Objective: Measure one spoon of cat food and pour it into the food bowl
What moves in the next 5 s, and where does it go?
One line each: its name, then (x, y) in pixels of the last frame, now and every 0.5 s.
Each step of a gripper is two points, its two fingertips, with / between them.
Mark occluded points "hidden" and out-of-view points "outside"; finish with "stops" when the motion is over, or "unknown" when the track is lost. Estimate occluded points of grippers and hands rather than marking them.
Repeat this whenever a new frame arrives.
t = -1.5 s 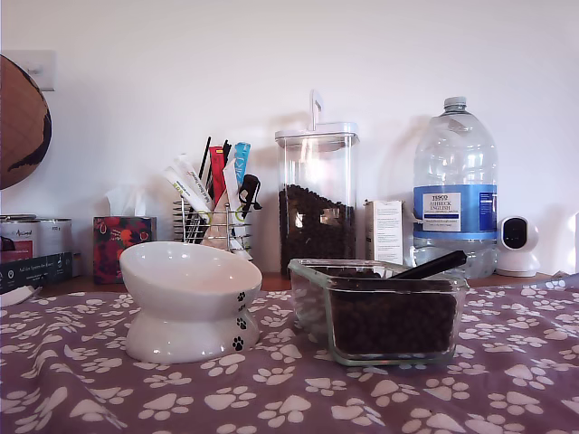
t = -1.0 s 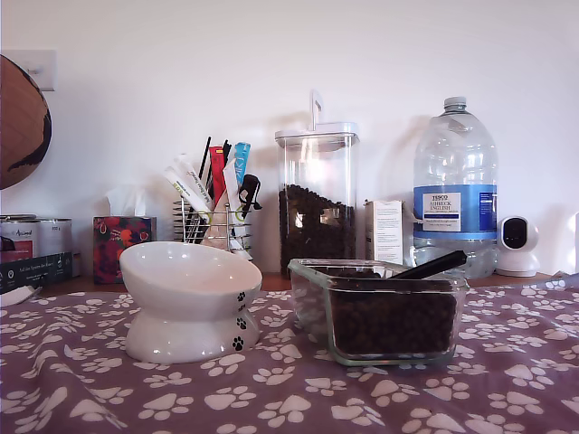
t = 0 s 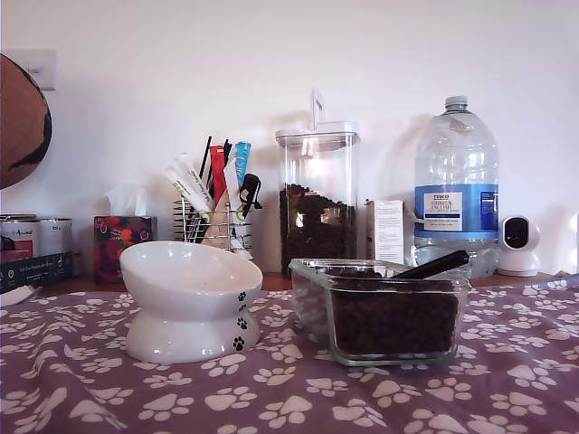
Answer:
left gripper: outside outside outside (74, 101)/(71, 114) (73, 102)/(70, 115) (71, 106)/(67, 118) (72, 123)/(68, 136) (72, 135)/(67, 147) (68, 138)/(64, 150) stops
right gripper: outside outside outside (415, 161)/(432, 175) (375, 200)/(398, 212) (394, 249)/(419, 254) (402, 197)/(427, 202) (410, 178)/(435, 183) (388, 220)/(419, 226) (383, 269)/(411, 270) (390, 278)/(405, 276)

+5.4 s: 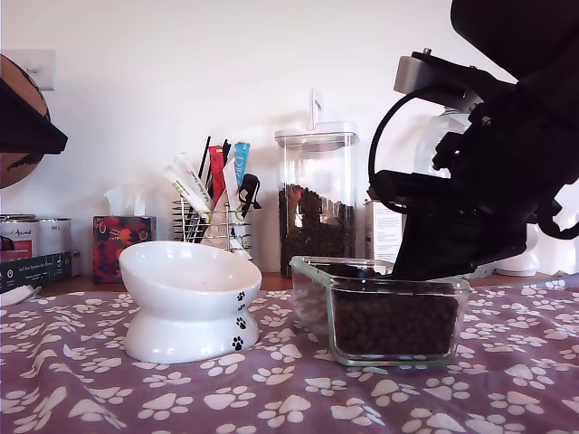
black measuring spoon: (399, 281) (386, 256) (373, 211) (391, 204) (394, 242) (387, 249) (379, 256) (372, 262) stops
right gripper: (392, 279)/(401, 277) (395, 255)/(403, 251) (398, 196)/(404, 199) (413, 177)/(421, 182) (405, 213)/(413, 218) (393, 221)/(402, 225) (381, 229)/(390, 233) (368, 237)/(378, 241) stops

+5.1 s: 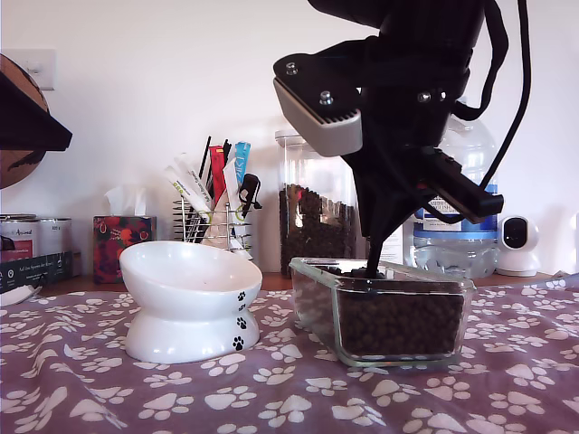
black measuring spoon: (373, 262) (368, 263) (362, 261) (363, 261) (364, 262) (373, 263) (372, 263) (356, 266) (357, 294) (366, 295) (370, 294)
glass container of cat food: (383, 313) (383, 313) (383, 313) (383, 313) (383, 313) (385, 316) (384, 316) (371, 316) (346, 318) (341, 321) (346, 320)
white paw-print food bowl: (191, 302) (191, 302) (191, 302) (191, 302) (191, 302) (191, 302) (191, 302) (191, 302) (191, 302) (178, 303) (178, 303)
left gripper: (71, 136)/(67, 148) (71, 136)/(67, 148) (71, 136)/(67, 148) (71, 138)/(66, 150) (70, 142)/(64, 155) (70, 142)/(64, 155) (70, 142)/(64, 155) (70, 142)/(64, 155) (70, 142)/(64, 155) (67, 128)/(62, 141) (65, 119)/(61, 132)
right gripper: (367, 238)/(379, 241) (359, 243)/(371, 244) (348, 242)/(362, 241) (348, 240)/(361, 238) (348, 237)/(362, 236) (360, 236)/(374, 239) (361, 235)/(375, 240) (346, 234)/(362, 240) (371, 283)/(389, 284) (365, 297)/(381, 296) (369, 296)/(385, 295)

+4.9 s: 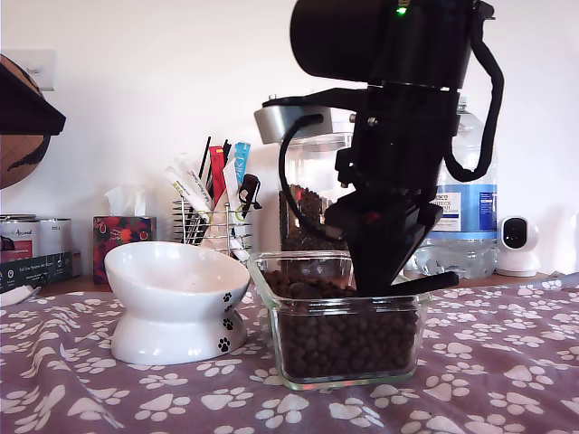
black measuring spoon: (364, 295) (397, 293) (404, 285) (395, 274) (383, 250) (369, 208) (363, 194) (341, 174) (275, 156) (221, 179) (203, 201)
glass container of cat food: (341, 321) (365, 316) stops
right gripper: (363, 297)/(379, 296) (395, 295)/(407, 291) (398, 288)/(410, 282) (397, 277)/(408, 269) (395, 249)/(405, 240) (390, 202)/(400, 194) (385, 188)/(395, 180) (366, 169)/(376, 160) (305, 155)/(314, 146) (253, 181)/(261, 171) (230, 205)/(239, 198)

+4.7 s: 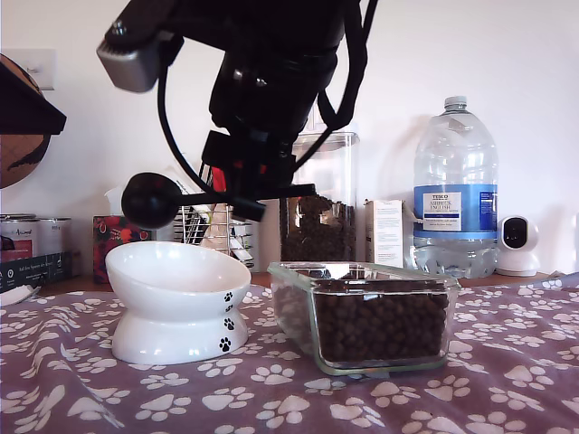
black measuring spoon: (206, 198) (200, 203) (194, 208) (191, 207) (187, 242) (225, 212) (314, 201) (375, 239) (385, 279) stops
left gripper: (65, 118)/(61, 131) (60, 122)/(56, 134) (54, 125)/(51, 137) (57, 124)/(53, 136) (58, 123)/(54, 135) (58, 123)/(54, 135) (58, 123)/(54, 135) (57, 123)/(53, 136) (57, 123)/(53, 136) (75, 118)/(71, 131) (88, 115)/(86, 127)
right gripper: (238, 201)/(244, 191) (225, 208)/(235, 203) (213, 216)/(225, 214) (204, 209)/(218, 210) (193, 239)/(206, 248) (232, 211)/(245, 216) (322, 199)/(335, 199) (377, 234)/(392, 232) (380, 271)/(397, 266) (373, 191)/(385, 189) (385, 128)/(391, 130)

